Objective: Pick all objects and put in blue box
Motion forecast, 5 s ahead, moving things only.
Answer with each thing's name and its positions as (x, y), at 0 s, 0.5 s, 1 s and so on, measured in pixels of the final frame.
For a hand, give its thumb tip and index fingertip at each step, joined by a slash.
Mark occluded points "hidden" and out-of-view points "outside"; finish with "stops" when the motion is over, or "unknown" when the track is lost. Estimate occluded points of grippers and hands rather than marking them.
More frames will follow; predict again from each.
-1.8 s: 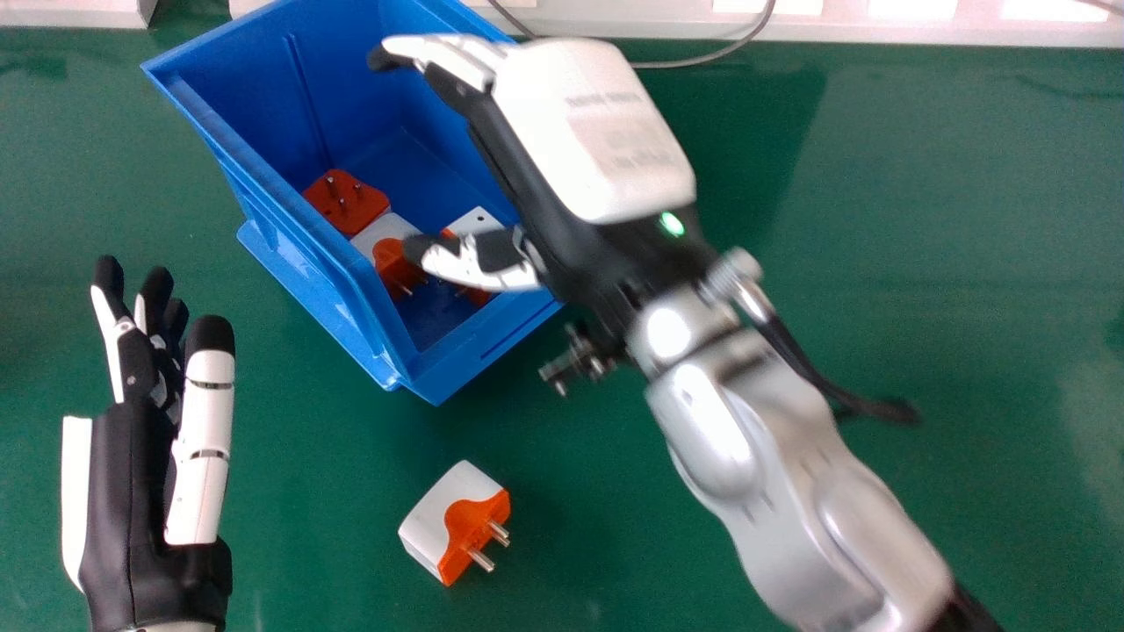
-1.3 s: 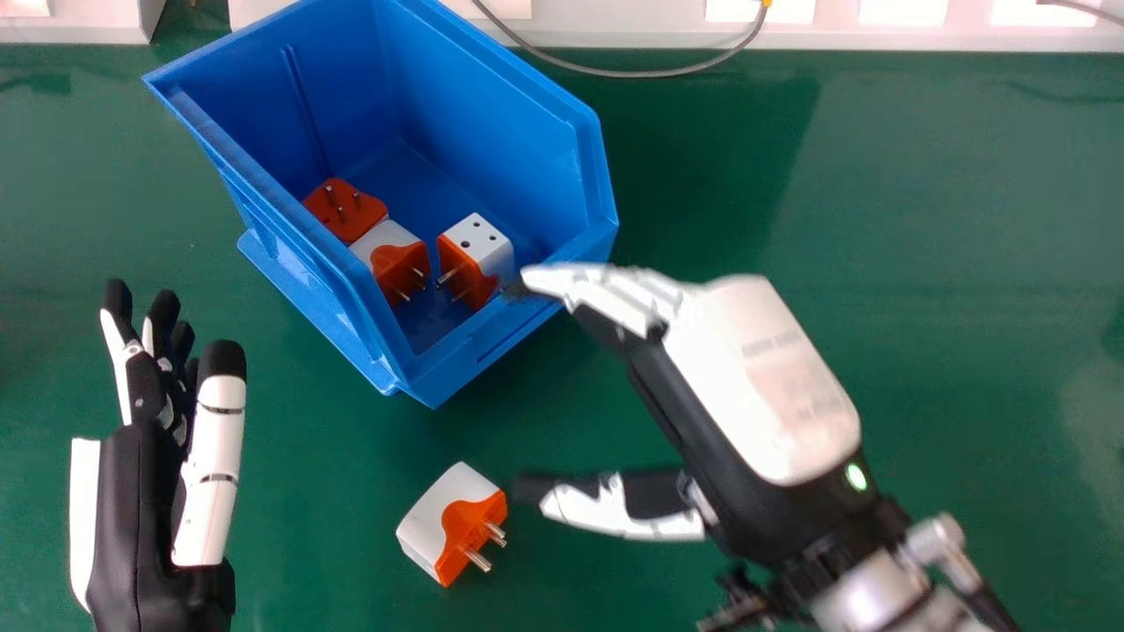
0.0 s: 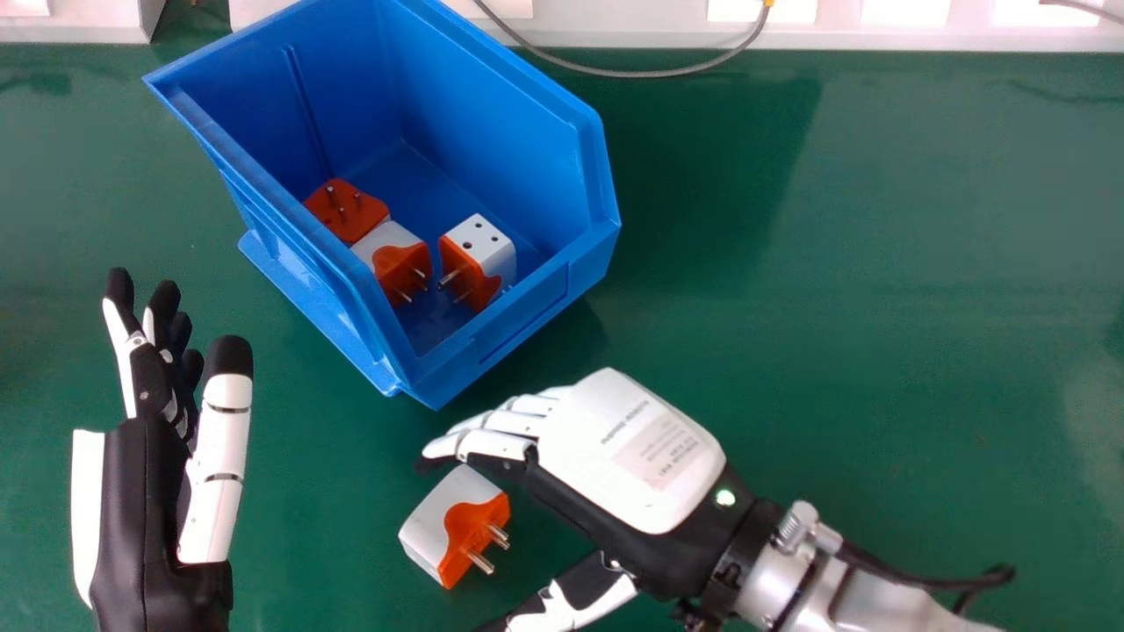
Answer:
white and orange plug adapter: (455, 523) (455, 523) (455, 523) (455, 523) (451, 523) (453, 521) (487, 525) (543, 513) (564, 401) (500, 229) (439, 138)
left robot hand: (230, 344)/(119, 276) (222, 347)/(110, 280) (211, 351)/(99, 284) (199, 349)/(91, 284) (192, 344)/(83, 279) (192, 332)/(81, 268) (197, 324)/(81, 260) (198, 322)/(82, 257) (204, 321)/(88, 255) (210, 324)/(97, 260) (209, 328)/(98, 262)
right robot hand: (479, 630)/(421, 465) (476, 627)/(406, 473) (474, 622)/(396, 480) (476, 602)/(398, 473) (481, 592)/(402, 477) (482, 588)/(410, 487) (509, 599)/(447, 489) (554, 593)/(501, 474) (562, 490)/(525, 355) (492, 326)/(464, 177) (438, 227)/(401, 83)

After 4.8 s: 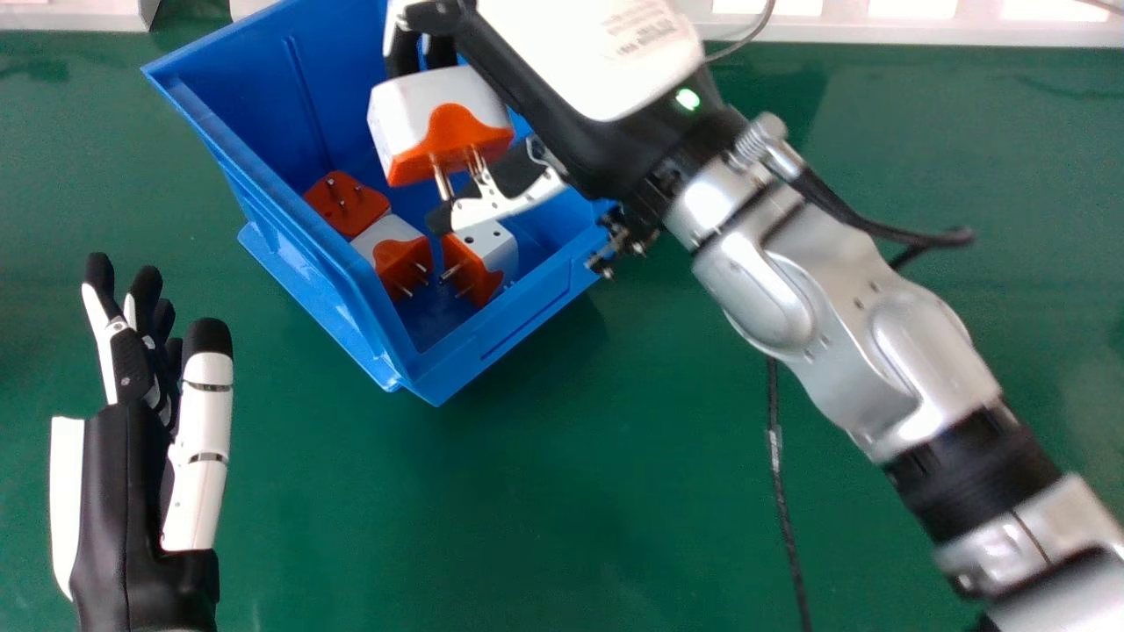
white and orange plug adapter: (441, 126) (436, 160) (432, 194) (425, 219) (416, 305) stops
left robot hand: (209, 327)/(98, 260) (210, 332)/(98, 267) (212, 338)/(97, 274) (213, 339)/(95, 276) (211, 332)/(97, 269) (211, 314)/(95, 248) (206, 316)/(93, 250) (201, 318)/(91, 252) (195, 326)/(92, 260) (187, 341)/(97, 276) (179, 356)/(102, 293)
right robot hand: (437, 219)/(400, 70) (440, 242)/(401, 107) (444, 265)/(402, 144) (434, 276)/(402, 170) (381, 269)/(355, 74) (390, 228)/(365, 60) (605, 240)/(600, 105) (820, 253)/(835, 150) (949, 262)/(970, 185) (949, 268)/(953, 203) (950, 274)/(936, 221)

